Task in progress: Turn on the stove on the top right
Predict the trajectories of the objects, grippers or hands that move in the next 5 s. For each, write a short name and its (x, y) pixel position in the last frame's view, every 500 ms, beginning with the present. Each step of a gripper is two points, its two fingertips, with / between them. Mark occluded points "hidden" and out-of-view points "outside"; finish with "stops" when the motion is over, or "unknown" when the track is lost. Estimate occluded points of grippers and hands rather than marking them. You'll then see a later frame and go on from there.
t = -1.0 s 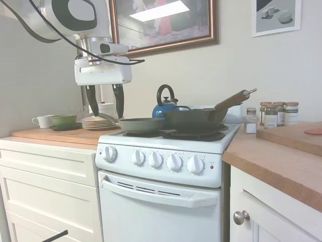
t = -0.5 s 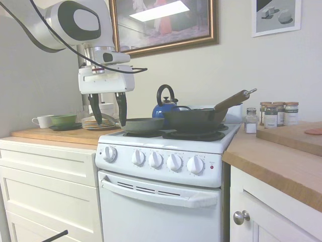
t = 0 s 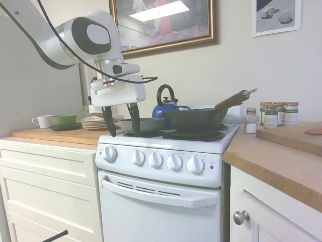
gripper: (134, 133)/(116, 133) (151, 137)/(132, 137) (161, 144)/(140, 144) (163, 144)/(150, 145) (164, 144)/(160, 144) (166, 151)/(166, 151) (171, 154)/(171, 154) (172, 155)/(172, 155) (171, 154)/(171, 154) (169, 155)/(169, 155) (168, 157)/(168, 157)

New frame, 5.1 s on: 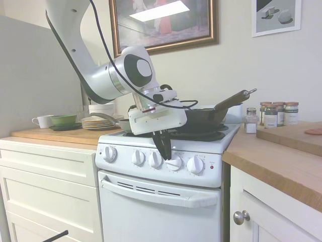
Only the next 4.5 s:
gripper: (168, 157)/(168, 157) (167, 158)/(167, 158) (167, 160)/(167, 160) (167, 162)/(167, 162) (169, 167)/(169, 167) (169, 170)/(169, 170) (166, 168)/(166, 168) (153, 160)/(153, 160) (134, 152)/(134, 152) (135, 152)/(127, 150)

